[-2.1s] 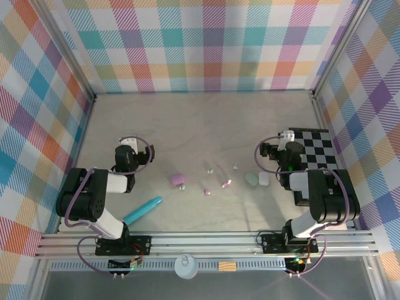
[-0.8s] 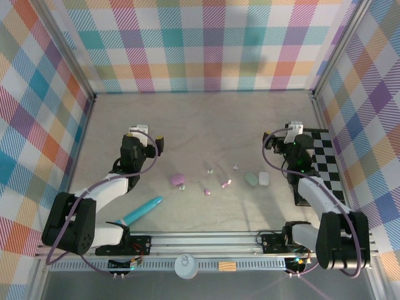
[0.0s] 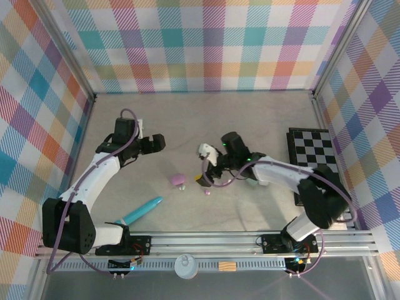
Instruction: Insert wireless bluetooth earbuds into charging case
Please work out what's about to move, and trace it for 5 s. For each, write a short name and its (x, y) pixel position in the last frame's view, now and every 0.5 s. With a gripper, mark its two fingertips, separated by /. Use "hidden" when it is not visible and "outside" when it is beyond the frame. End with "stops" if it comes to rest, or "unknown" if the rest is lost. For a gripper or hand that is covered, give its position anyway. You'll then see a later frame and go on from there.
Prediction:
pink charging case: (177, 179) (177, 179) (177, 179) (177, 178) (176, 177) (185, 166) (198, 151) (203, 153) stops
robot's left gripper: (141, 145)/(162, 143) (127, 152)/(146, 143) (128, 154)/(147, 146) (128, 154)/(147, 146) (129, 154)/(148, 146) (131, 151)/(151, 145) (162, 137)/(180, 148) (194, 149)/(202, 170) (204, 152)/(207, 171) (205, 152)/(207, 166) (206, 153)/(208, 166)
robot's right gripper: (196, 175)/(202, 155) (177, 183)/(177, 167) (178, 180)/(178, 170) (180, 181)/(180, 171) (182, 179)/(182, 171) (184, 177)/(184, 170) (202, 154)/(204, 147) (212, 161)/(213, 154) stops

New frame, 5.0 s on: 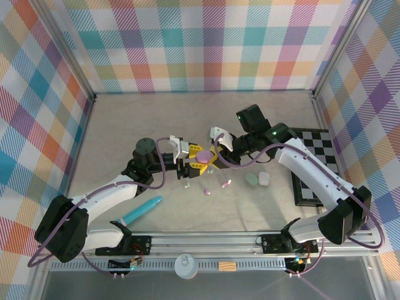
pink charging case: (204, 156) (201, 157) (197, 158) (196, 157) (197, 154) (197, 153) (202, 149) (209, 144) stops
robot's left gripper: (206, 153)/(208, 166) (206, 153)/(208, 166) (206, 153)/(208, 163) (205, 157)/(207, 166) (207, 151)/(209, 161) (209, 151)/(211, 161) (205, 140)/(212, 163) (203, 137)/(210, 156) (208, 138)/(211, 151) (209, 141)/(211, 150) (209, 142)/(211, 150)
robot's right gripper: (211, 160)/(211, 153) (210, 158)/(211, 152) (210, 158)/(210, 152) (213, 156)/(220, 141) (208, 148)/(214, 151) (200, 151)/(202, 153) (205, 149)/(206, 151) (214, 138)/(214, 140) (214, 137)/(214, 139) (214, 138)/(214, 140) (215, 135)/(217, 139)

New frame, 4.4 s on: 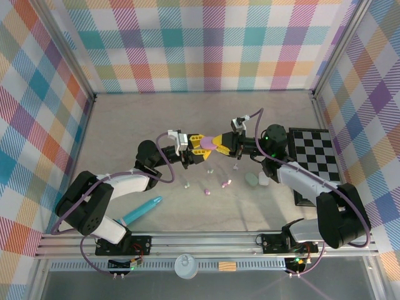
pink charging case: (209, 143) (208, 144) (208, 145) (207, 146) (207, 146) (206, 147) (205, 149) (205, 148) (200, 145) (189, 139) (174, 128)
robot's left gripper: (209, 141)/(211, 149) (209, 142)/(211, 150) (209, 142)/(210, 150) (207, 145)/(208, 153) (206, 146)/(208, 153) (206, 146)/(207, 154) (206, 149)/(207, 156) (205, 149)/(206, 157) (200, 146)/(201, 154) (192, 144)/(194, 152) (172, 131)/(176, 136)
robot's right gripper: (214, 138)/(214, 140) (214, 137)/(215, 142) (211, 145)/(223, 131) (208, 152)/(220, 131) (211, 150)/(223, 128) (212, 148)/(225, 127) (214, 141)/(228, 120) (214, 138)/(229, 117) (227, 142)/(246, 134) (224, 169)/(237, 172) (207, 185)/(220, 181)

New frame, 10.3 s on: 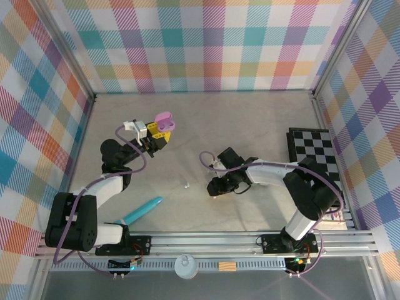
pink earbud: (214, 196) (214, 197) (216, 193) hidden hidden hidden hidden hidden (281, 146) stops
robot's right gripper: (211, 191)/(216, 189) (213, 192)/(216, 191) (216, 187)/(219, 186) (226, 159)/(229, 158) (240, 150)/(242, 150) (251, 147)/(260, 148) (242, 158)/(252, 159) (242, 163)/(253, 165) (273, 133)/(284, 133) (278, 137)/(288, 137) (276, 144)/(285, 144)

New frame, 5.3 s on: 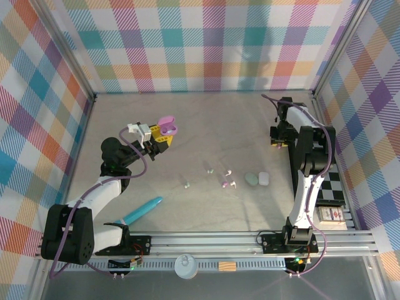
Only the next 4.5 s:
pink earbud: (279, 146) (276, 151) (264, 157) (253, 161) (252, 162) (252, 162) hidden hidden (253, 162) (254, 162)
robot's right gripper: (278, 144)/(284, 144) (278, 148)/(281, 148) (259, 157)/(262, 157) (252, 157)/(258, 157) (252, 157)/(260, 157) (249, 160)/(260, 160) (253, 163)/(261, 158) (254, 161)/(258, 155) stops

